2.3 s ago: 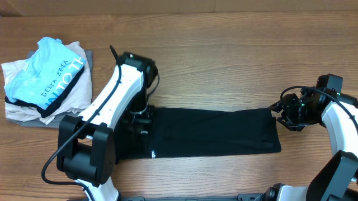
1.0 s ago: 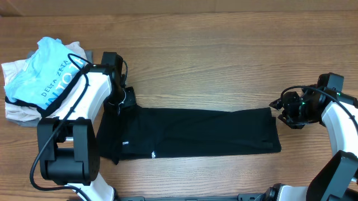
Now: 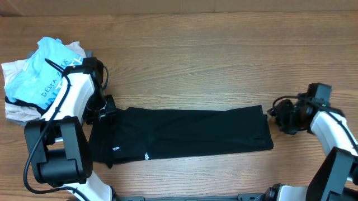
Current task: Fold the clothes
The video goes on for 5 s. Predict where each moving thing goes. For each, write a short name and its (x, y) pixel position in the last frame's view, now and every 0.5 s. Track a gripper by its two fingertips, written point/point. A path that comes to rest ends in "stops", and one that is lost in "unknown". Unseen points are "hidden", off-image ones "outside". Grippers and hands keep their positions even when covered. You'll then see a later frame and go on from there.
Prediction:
black shirt: (178, 133) (178, 133) (179, 134) (179, 134) (172, 133) stops
robot's left gripper: (99, 124)/(111, 119) (109, 117)/(109, 117) (107, 118)/(113, 116) (116, 118)/(117, 118) (102, 117)/(102, 117) (98, 117)/(105, 114) (99, 117)/(106, 114) (102, 116)/(105, 115) stops
robot's right gripper: (267, 112)/(274, 121) (260, 118)/(263, 121) (268, 127)/(268, 127) (268, 127)/(268, 127) (268, 122)/(269, 124) (259, 115)/(262, 119) (252, 117)/(257, 120) (254, 117)/(254, 117) (264, 128)/(264, 128) (259, 126)/(264, 130) (253, 132)/(254, 133)

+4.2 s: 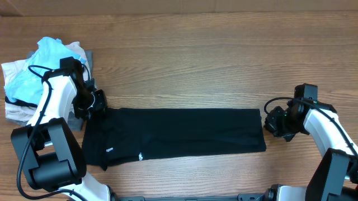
black shirt: (170, 133) (170, 134) (170, 134) (170, 134) (170, 134) (170, 134) (170, 133) (170, 133) (171, 133) (172, 115) (173, 107)
robot's left gripper: (102, 116)/(106, 114) (101, 115)/(106, 113) (101, 115)/(106, 113) (101, 115)/(107, 113) (100, 115)/(107, 112) (100, 115)/(107, 112) (101, 118)/(109, 115) (113, 114)/(113, 114) (127, 131)/(127, 131) (132, 106)/(132, 106) (118, 98)/(123, 95)
robot's right gripper: (264, 126)/(267, 129) (255, 126)/(263, 133) (255, 138)/(255, 138) (260, 130)/(272, 139) (257, 124)/(260, 126) (261, 118)/(261, 118) (264, 119)/(272, 127) (255, 127)/(255, 127) (250, 132)/(250, 132) (248, 110)/(248, 110) (257, 105)/(257, 107)

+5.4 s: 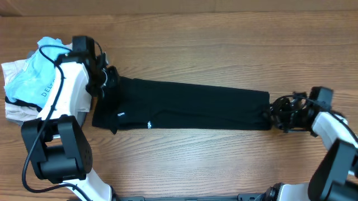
black shirt: (177, 106) (177, 106) (177, 106) (180, 106) (185, 106) (191, 106) (188, 106) (180, 106) stops
robot's left gripper: (113, 89)/(121, 85) (96, 64)/(117, 58) (92, 64)/(120, 57) stops
robot's right gripper: (261, 107)/(265, 113) (273, 97)/(285, 110) (266, 112)/(277, 122) (259, 108)/(266, 115) (258, 109)/(263, 115) (271, 115)/(271, 115) (264, 109)/(264, 109) (235, 111)/(236, 111) (224, 111)/(230, 112) (236, 104)/(237, 104) (229, 135)/(229, 135)

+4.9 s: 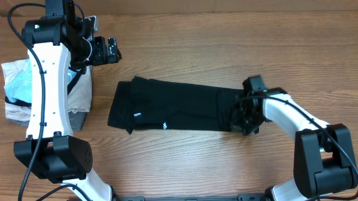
black shirt: (178, 106) (178, 106) (178, 106) (178, 106) (178, 106) (178, 106) (181, 106) (198, 105) (196, 104) (190, 104) (185, 104)
robot's right gripper: (230, 131)/(230, 131) (234, 111)/(234, 111) (221, 126)/(221, 126) (226, 109)/(236, 110) (250, 97)/(263, 105) (243, 106)/(253, 115) (239, 113)/(241, 114) (257, 107)/(258, 107) (247, 101)/(247, 102) (221, 100)/(223, 101) (204, 104)/(213, 104)

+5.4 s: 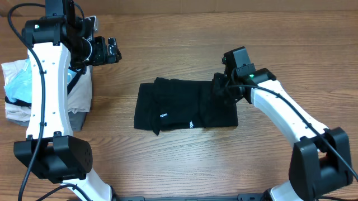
robot's right gripper: (213, 89)/(215, 89) (196, 96)/(198, 96) (208, 114)/(218, 115) (203, 124)/(209, 124) (201, 124)/(209, 123) (201, 124)/(201, 124) (192, 122)/(201, 121) (164, 120)/(177, 117) (165, 115)/(178, 110) (170, 116)/(181, 112) (157, 110)/(165, 107)

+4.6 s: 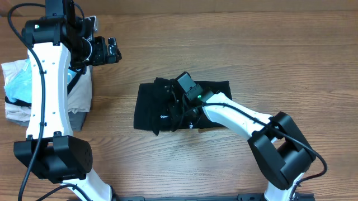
robot's left gripper: (93, 64)/(120, 57) (93, 64)/(120, 57) (93, 64)/(120, 57) (93, 64)/(120, 57) (92, 64)/(119, 57) (92, 64)/(119, 57) (92, 64)/(119, 57) (92, 64)/(119, 57) (92, 64)/(119, 57) (95, 63)/(121, 54) (126, 100)/(146, 93)
robot's right gripper: (168, 115)/(177, 112) (156, 110)/(164, 106) (162, 116)/(165, 114) (170, 108)/(171, 107) (171, 109)/(182, 106) (162, 112)/(169, 110) (154, 116)/(155, 116) (157, 120)/(162, 119) (163, 101)/(174, 96) (242, 78)/(260, 84) (253, 79)/(271, 88)

